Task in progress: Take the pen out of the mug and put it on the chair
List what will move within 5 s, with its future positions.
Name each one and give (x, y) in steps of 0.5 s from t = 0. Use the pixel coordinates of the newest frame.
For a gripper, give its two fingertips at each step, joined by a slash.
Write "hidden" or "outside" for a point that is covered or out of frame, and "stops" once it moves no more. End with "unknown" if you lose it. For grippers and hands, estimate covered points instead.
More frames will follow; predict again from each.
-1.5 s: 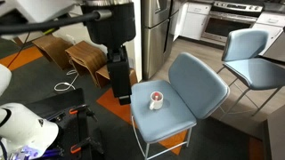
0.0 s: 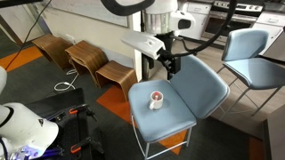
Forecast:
gripper: (170, 78)/(153, 69) (174, 78)/(157, 74) (166, 81)/(152, 79) (164, 84)/(151, 83) (164, 87)/(151, 85) (164, 93)/(152, 92) (160, 93)/(148, 92) (160, 96)/(153, 95) (160, 96)/(153, 96) (161, 97)/(156, 97) (160, 96)/(158, 96)

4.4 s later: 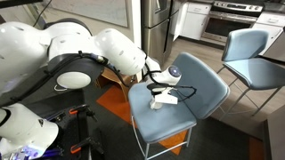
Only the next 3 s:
gripper: (161, 97)/(155, 97) (160, 97)/(158, 96) (156, 93)/(154, 92) (160, 92)/(157, 92) (165, 103)/(163, 102) (163, 104)/(161, 102) (169, 103)/(167, 101)

